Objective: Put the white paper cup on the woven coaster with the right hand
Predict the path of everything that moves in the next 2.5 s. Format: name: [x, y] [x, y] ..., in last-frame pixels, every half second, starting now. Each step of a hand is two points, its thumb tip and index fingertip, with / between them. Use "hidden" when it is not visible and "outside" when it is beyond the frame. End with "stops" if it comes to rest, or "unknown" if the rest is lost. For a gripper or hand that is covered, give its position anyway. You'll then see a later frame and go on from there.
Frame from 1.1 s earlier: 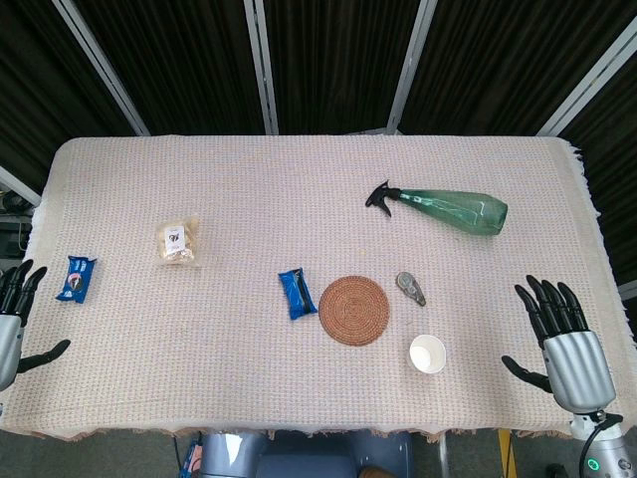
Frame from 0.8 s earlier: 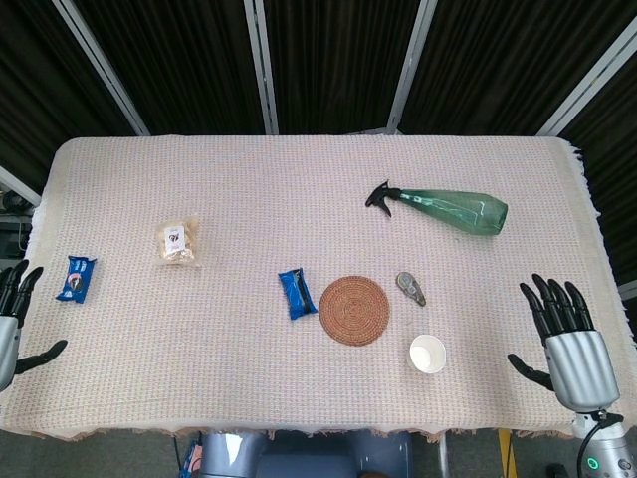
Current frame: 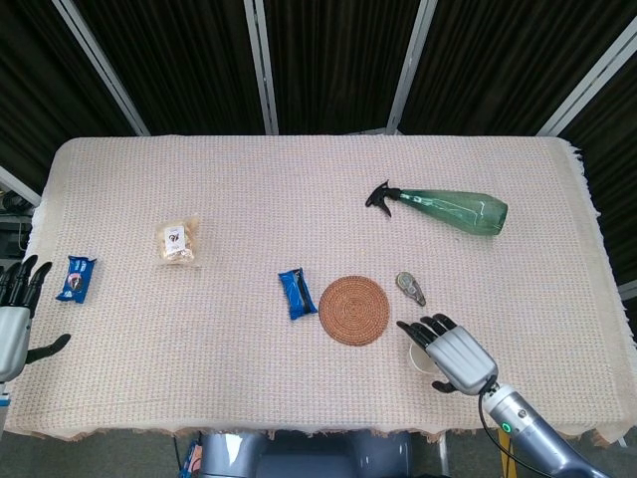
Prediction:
white paper cup: [427, 355] [425, 356] [396, 325] [368, 308] [358, 303] [356, 301]
right robot hand: [434, 384]/[398, 323] [426, 374]/[406, 335] [398, 340]/[380, 301] [372, 322]/[353, 282] [368, 326]/[343, 272] [374, 331]/[344, 266]

